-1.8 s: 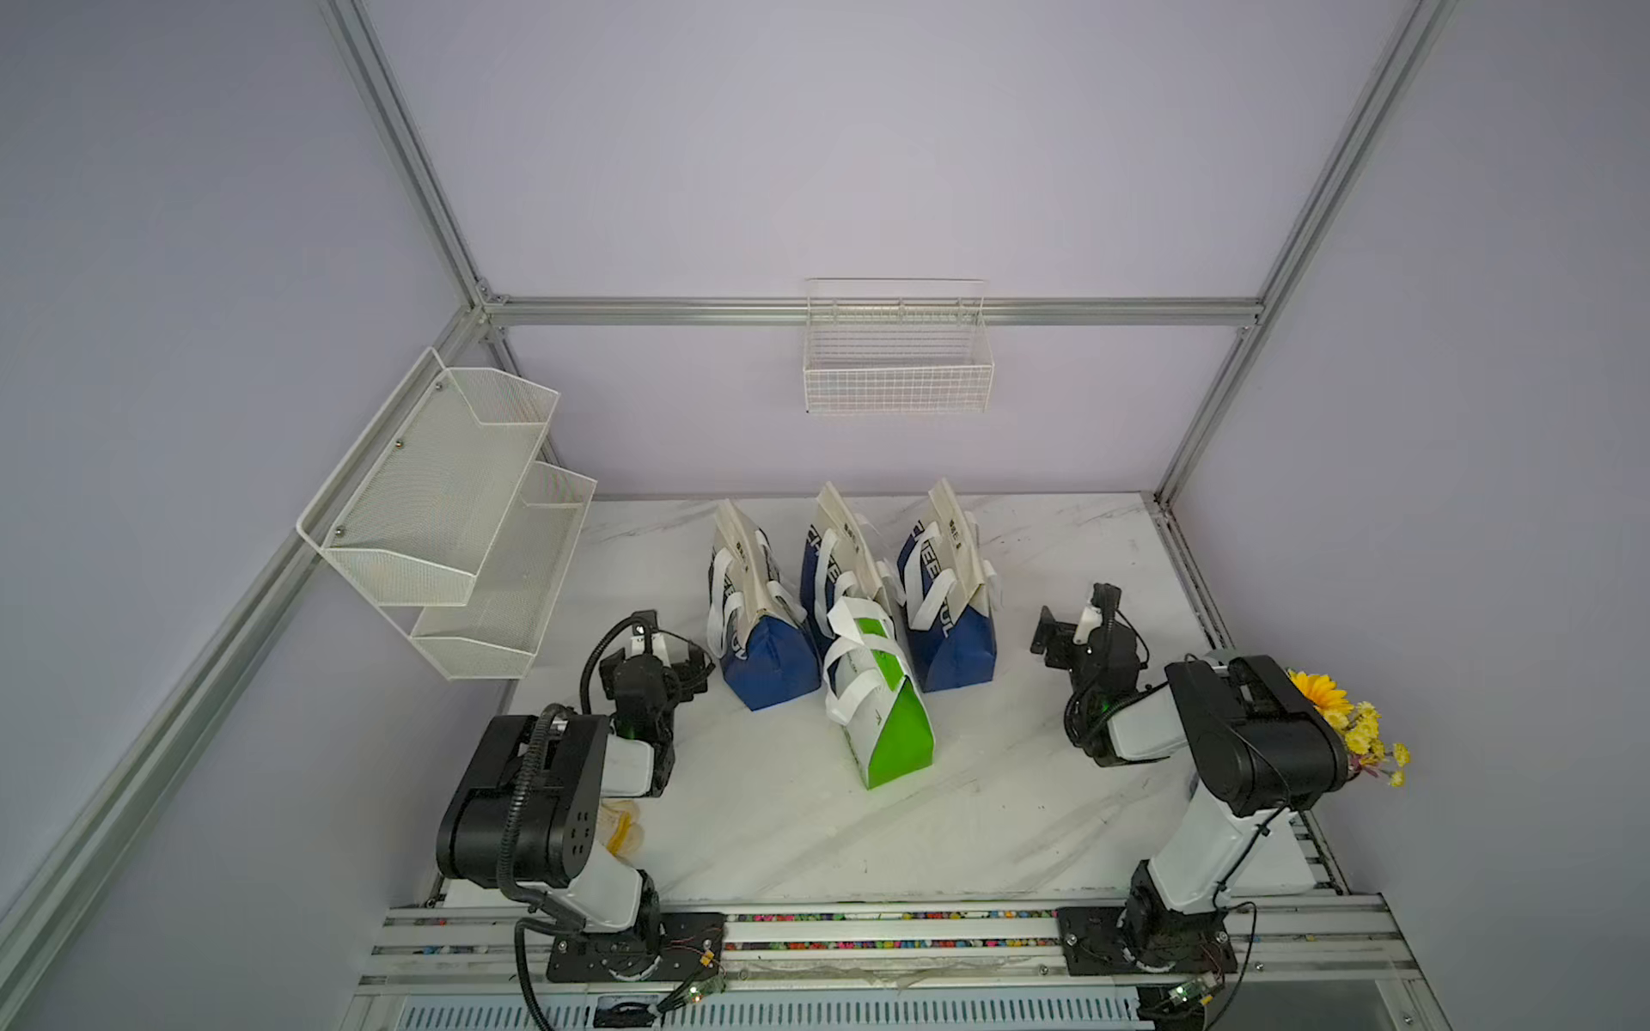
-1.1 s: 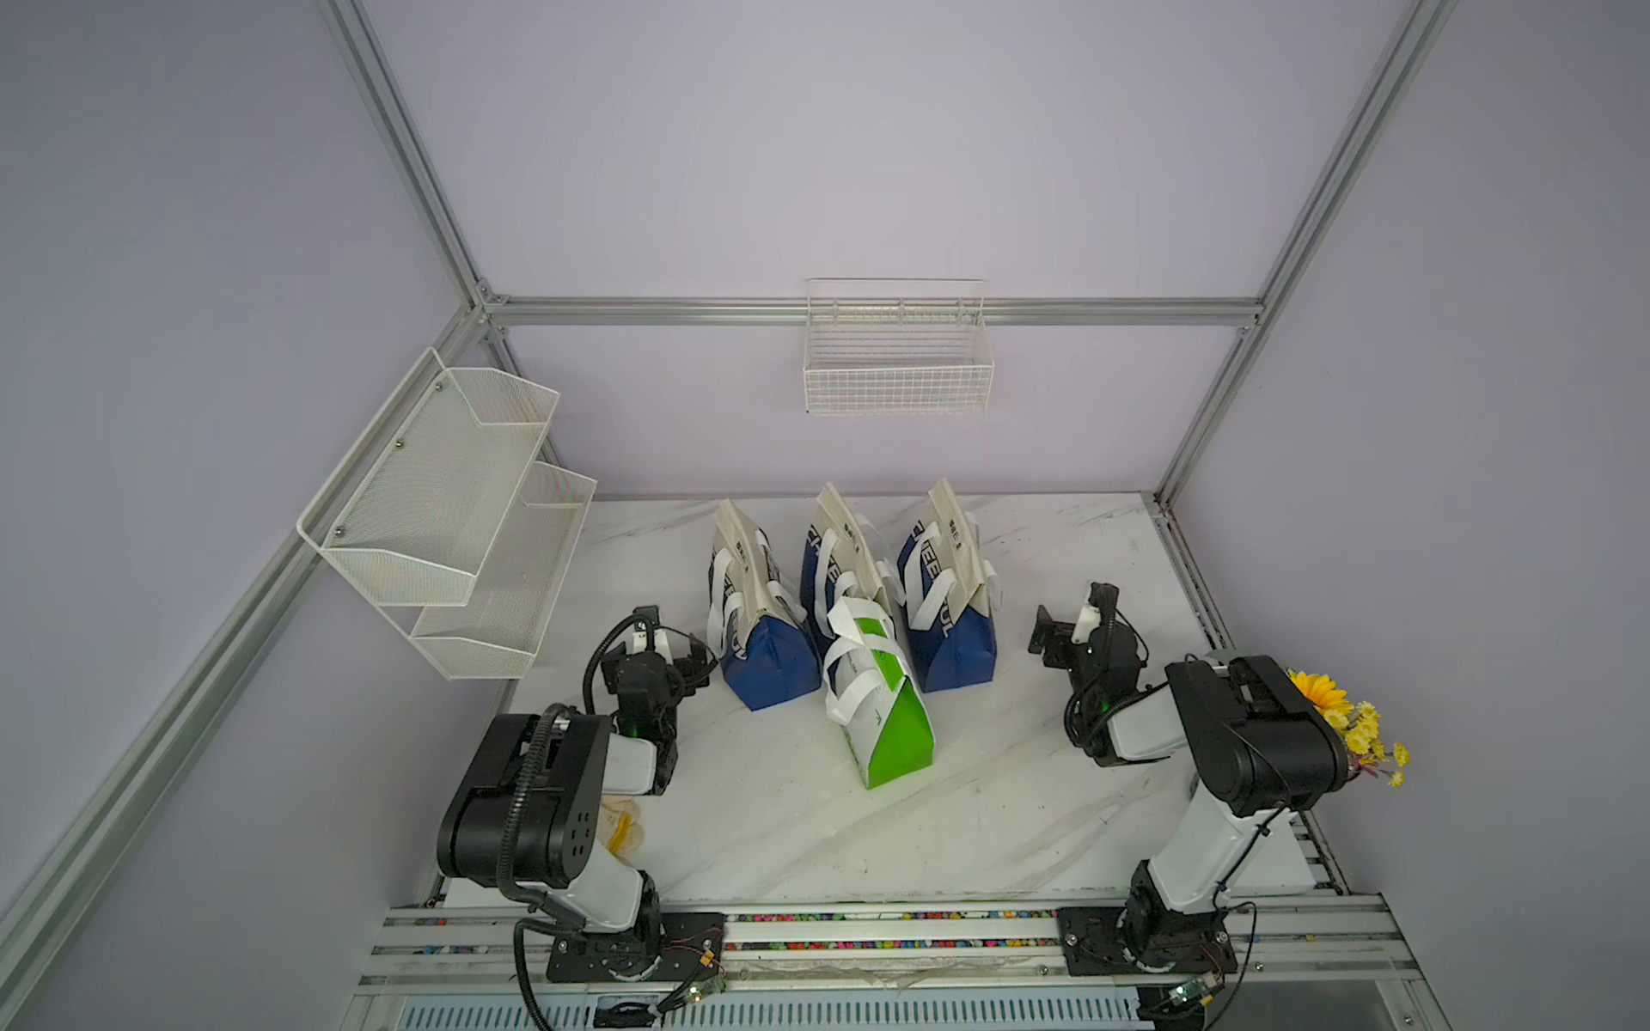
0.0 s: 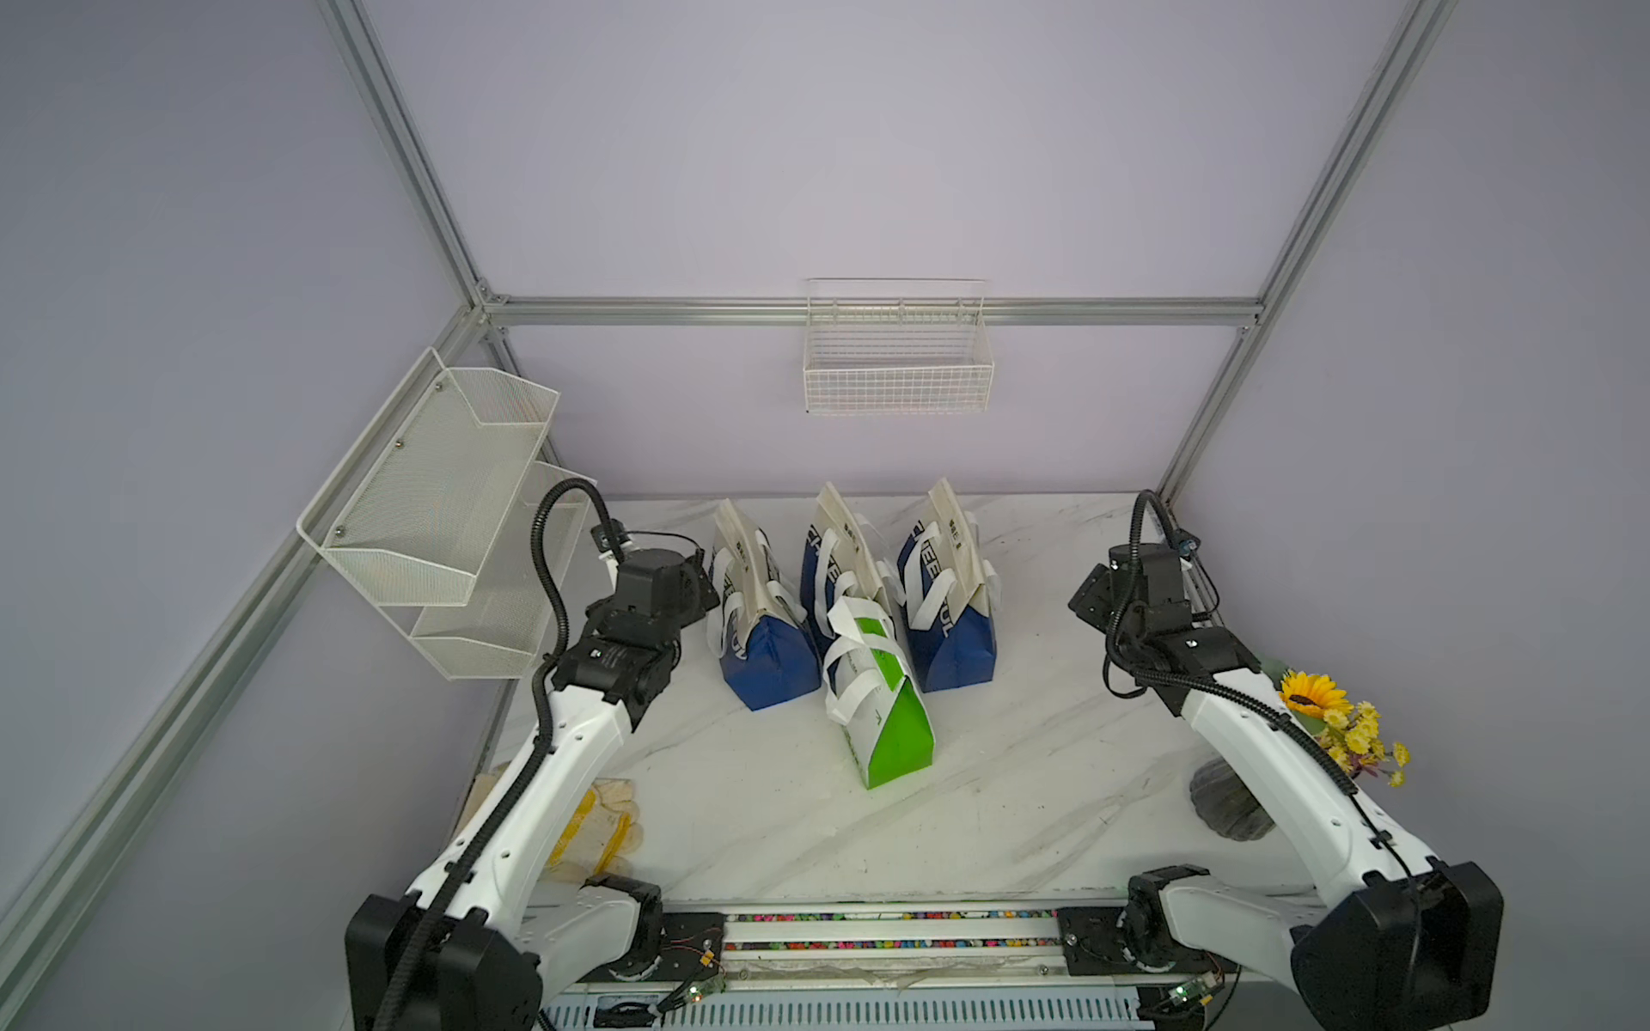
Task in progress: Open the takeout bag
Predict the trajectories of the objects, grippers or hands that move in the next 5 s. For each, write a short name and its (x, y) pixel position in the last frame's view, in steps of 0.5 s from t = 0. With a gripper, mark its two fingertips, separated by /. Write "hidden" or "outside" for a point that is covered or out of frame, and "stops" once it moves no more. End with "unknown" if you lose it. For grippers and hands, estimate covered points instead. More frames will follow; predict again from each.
green and white takeout bag: (876, 693) (876, 693) (871, 695) (869, 686) (871, 659) (871, 655) (871, 657) (871, 673) (867, 719) (864, 727) (862, 712)
blue and white takeout bag: (760, 613) (760, 613) (760, 609) (760, 595) (756, 575) stops
robot's left gripper: (627, 599)/(693, 569) (741, 698)/(808, 697) (771, 741)/(821, 738) (769, 703)/(804, 694) (786, 671)/(823, 664) (761, 689)/(803, 680) (748, 706)/(790, 696) (754, 683)/(796, 673) (803, 643)/(846, 640) (825, 643)/(866, 642) (819, 639)/(859, 635)
robot's right gripper: (1090, 582)/(1134, 610) (969, 644)/(1020, 644) (908, 716)/(961, 701) (882, 739)/(930, 727) (884, 704)/(928, 697) (866, 638)/(914, 624) (853, 627)/(897, 615) (864, 623)/(868, 622) (864, 664)/(900, 641) (886, 725)/(930, 701) (867, 723)/(880, 717)

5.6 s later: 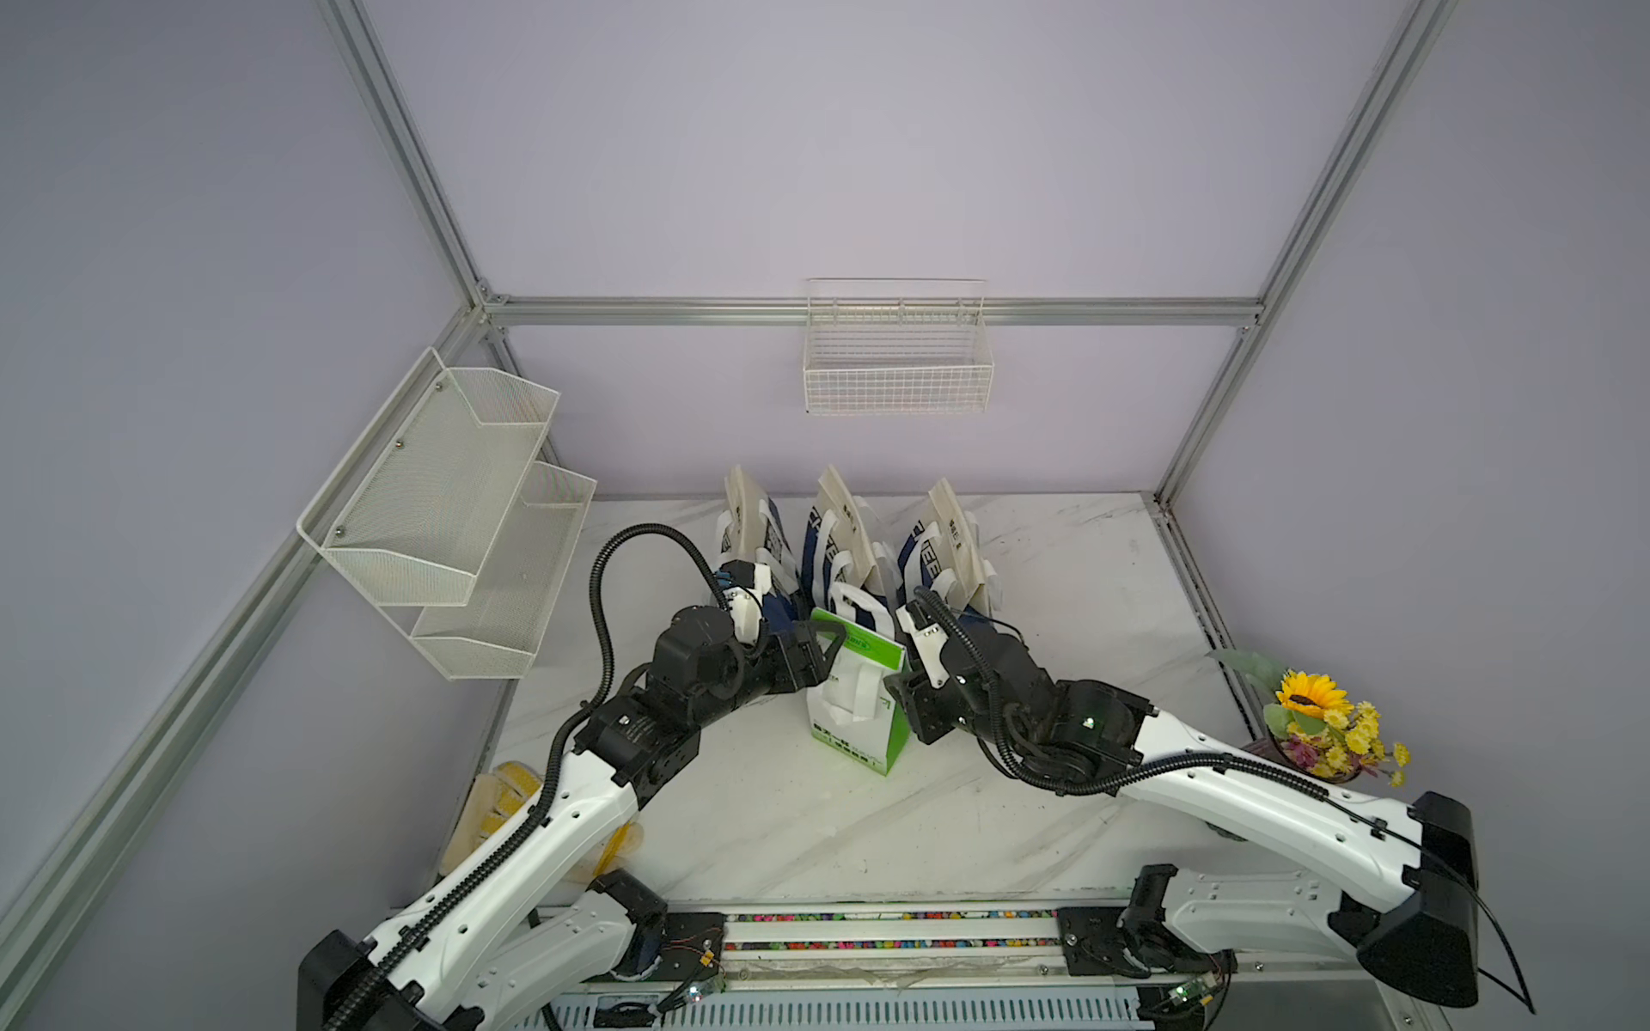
robot's left gripper: (798, 637)/(843, 630) (806, 631)/(849, 621) (810, 627)/(853, 618) (805, 621)/(848, 613) (794, 619)/(837, 609) (813, 621)/(853, 612) (781, 624)/(823, 612) (764, 635)/(806, 618) (747, 646)/(789, 629) (775, 641)/(809, 632) (792, 626)/(823, 621)
robot's right gripper: (885, 684)/(912, 669) (903, 694)/(941, 675) (835, 633)/(867, 620) (876, 589)/(895, 587) (880, 626)/(918, 620) (839, 639)/(876, 620) (792, 650)/(825, 631) (789, 654)/(820, 631) (831, 618)/(861, 600) (834, 620)/(843, 614) (838, 649)/(846, 641)

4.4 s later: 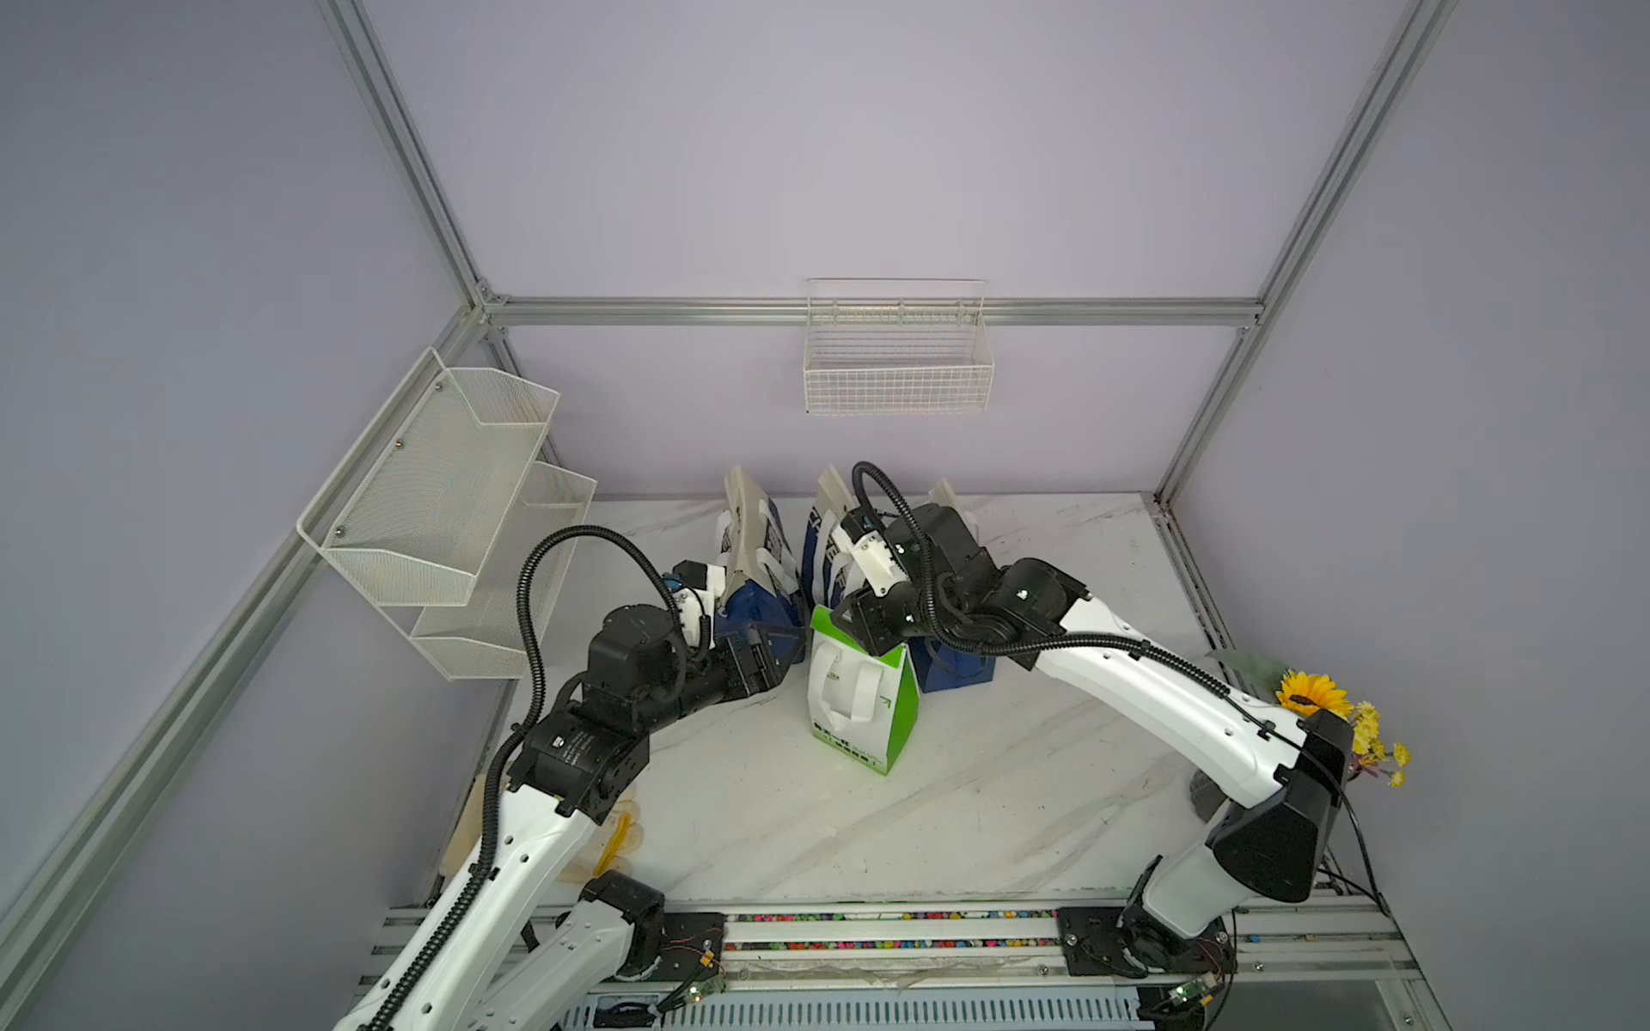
robot's left gripper: (768, 645)/(804, 634) (790, 627)/(822, 621) (808, 622)/(838, 615) (825, 632)/(853, 627) (841, 664)/(870, 664) (800, 676)/(833, 673) (830, 696)/(858, 693) (841, 676)/(864, 672) (838, 672)/(863, 666) (844, 694)/(867, 687) (843, 679)/(860, 673)
robot's right gripper: (831, 621)/(848, 611) (841, 642)/(843, 641) (894, 645)/(929, 623) (896, 700)/(911, 695) (904, 671)/(912, 670) (924, 694)/(955, 682) (866, 719)/(884, 710) (855, 724)/(875, 714) (858, 717)/(859, 716) stops

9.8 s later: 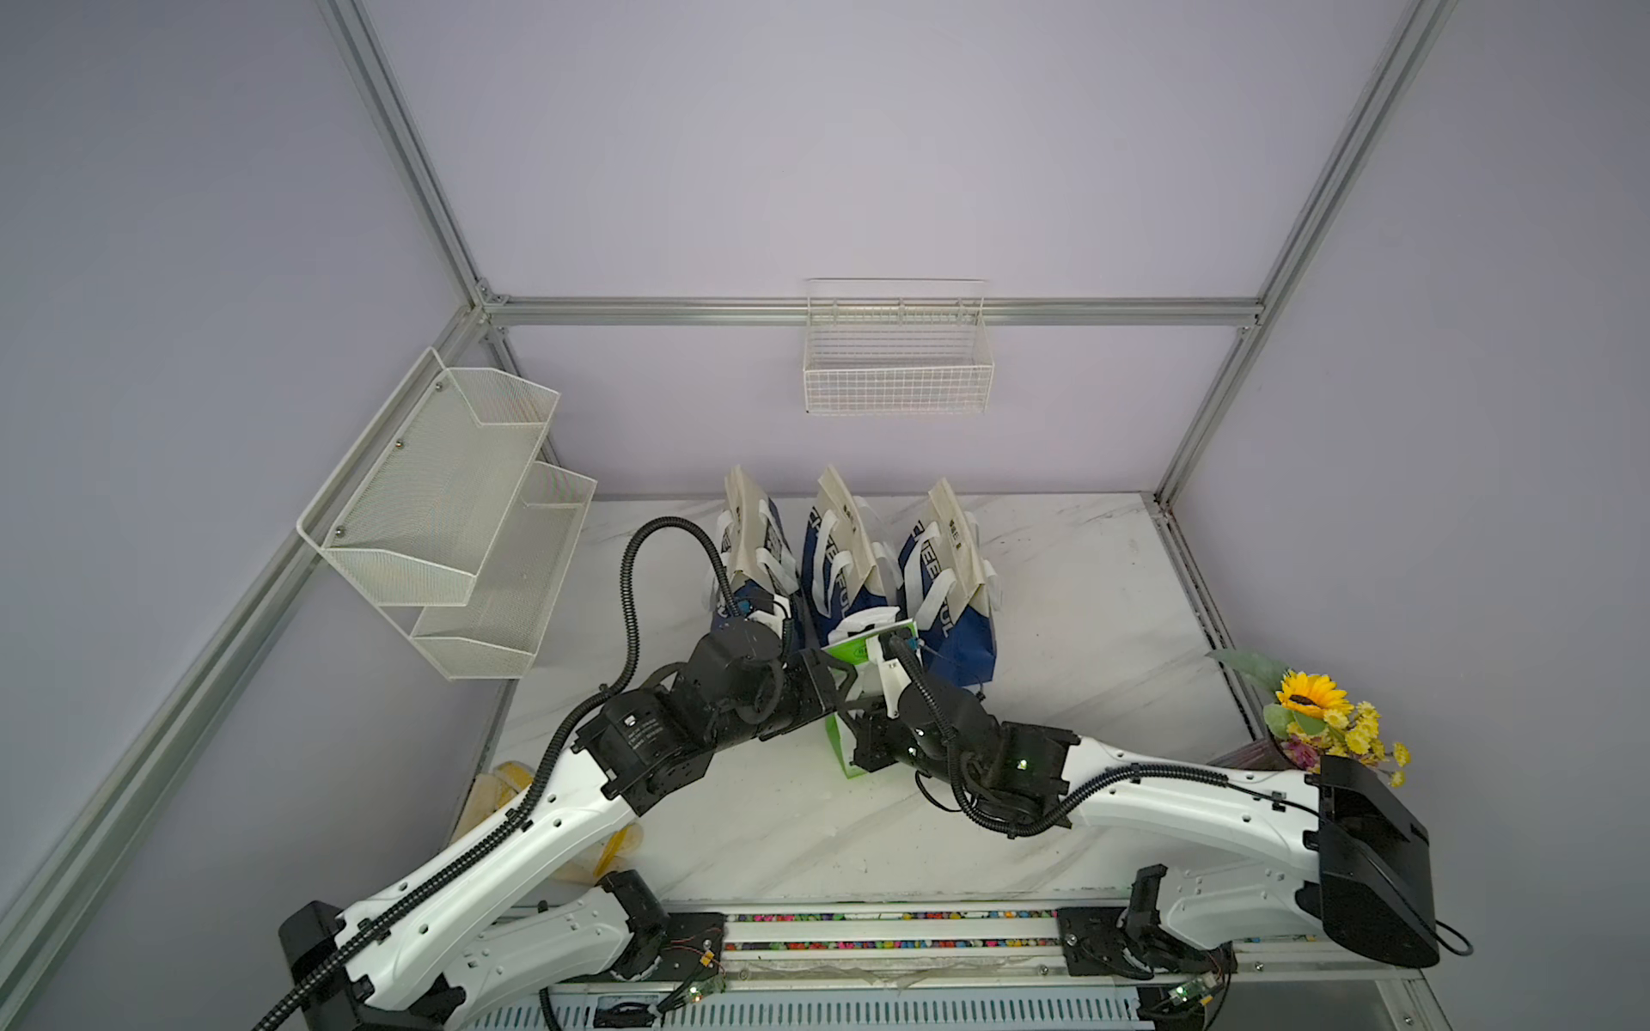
robot's left gripper: (832, 684)/(856, 672) (831, 676)/(850, 666) (827, 674)/(852, 660) (834, 646)/(840, 642) (841, 639)/(842, 638) (835, 640)/(836, 639) (841, 637)/(841, 636) (848, 637)/(849, 636) stops
robot's right gripper: (842, 708)/(843, 708) (841, 708)/(842, 708) (840, 708)/(841, 707) (840, 705)/(841, 705) (842, 702)/(843, 702) (841, 698)/(842, 698) (846, 724)/(888, 707) (854, 686)/(895, 653) (847, 685)/(879, 652) (849, 670)/(883, 637) (860, 637)/(877, 622)

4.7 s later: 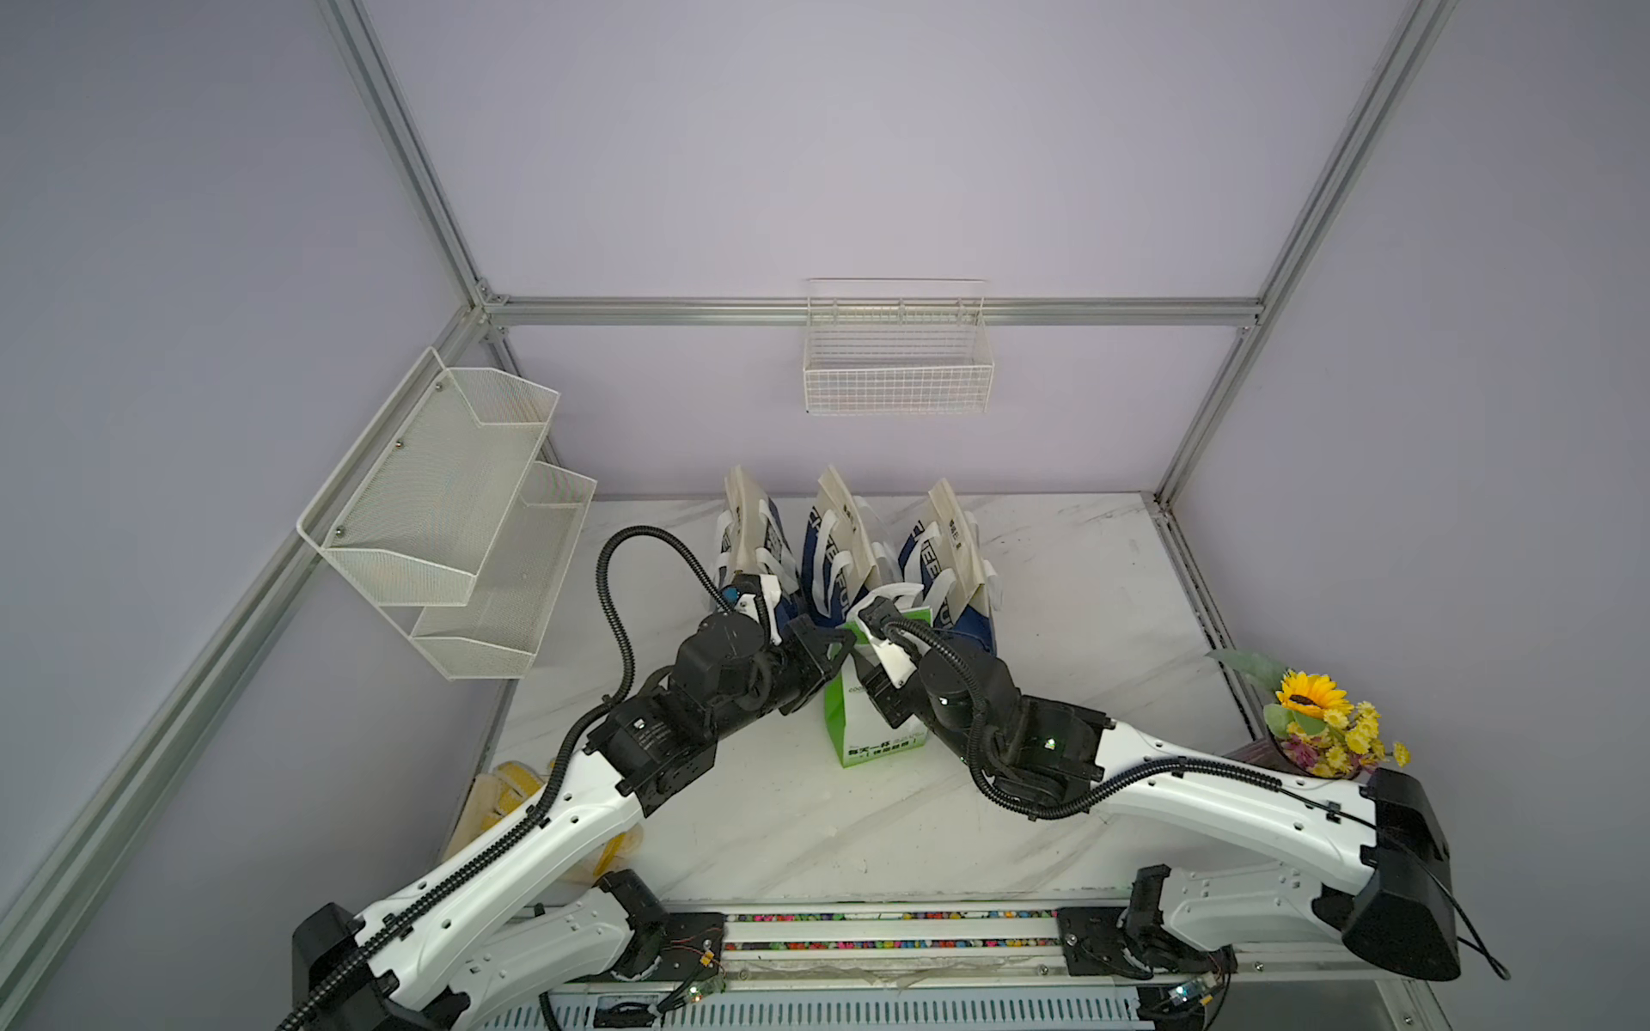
green and white takeout bag: (882, 686) (884, 690) (887, 694) (890, 699) (891, 681) (883, 675) (862, 699) (861, 704) (858, 699) (864, 696) (874, 719)
robot's left gripper: (854, 638)/(855, 637) (852, 639)/(854, 637) (820, 665)/(875, 661) (821, 658)/(875, 662) (881, 669)/(883, 669) (865, 662)/(866, 662) (856, 682)/(858, 683) (856, 685)/(858, 685) (858, 683)/(859, 684) (826, 680)/(872, 695) (830, 662)/(886, 698)
robot's right gripper: (851, 648)/(883, 621) (862, 628)/(864, 626) (879, 612)/(881, 610) (889, 633)/(891, 633) (889, 640)/(890, 639) (887, 591)/(889, 590) (886, 662)/(916, 641) (875, 651)/(910, 629) (899, 623)/(901, 622) (898, 629)/(899, 627) (883, 640)/(884, 639)

